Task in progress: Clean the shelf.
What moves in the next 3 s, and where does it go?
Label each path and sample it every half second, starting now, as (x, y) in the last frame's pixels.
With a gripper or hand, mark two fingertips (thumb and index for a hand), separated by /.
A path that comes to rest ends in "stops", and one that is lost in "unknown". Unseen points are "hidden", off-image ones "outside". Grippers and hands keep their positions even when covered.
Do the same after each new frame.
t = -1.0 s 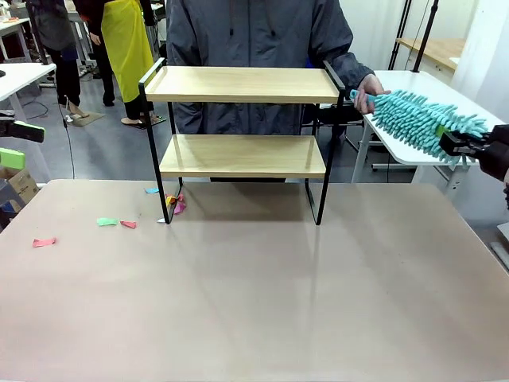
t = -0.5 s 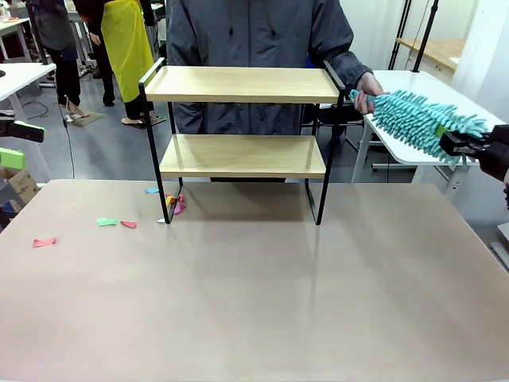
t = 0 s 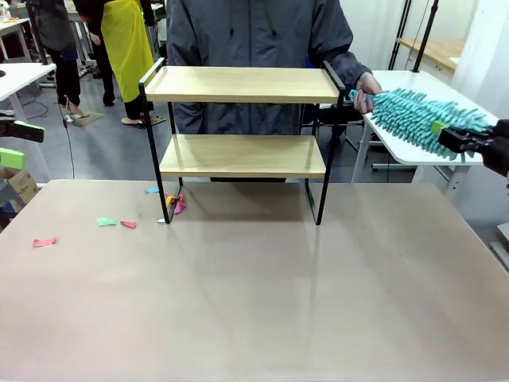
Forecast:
human hand: (384, 93)/(366, 111) (383, 92)/(365, 111) (385, 92)/(367, 110) (388, 96)/(371, 113) (379, 106)/(364, 122) outside outside
robot's right gripper: (456, 124)/(435, 125) outside/(501, 38) outside outside stops

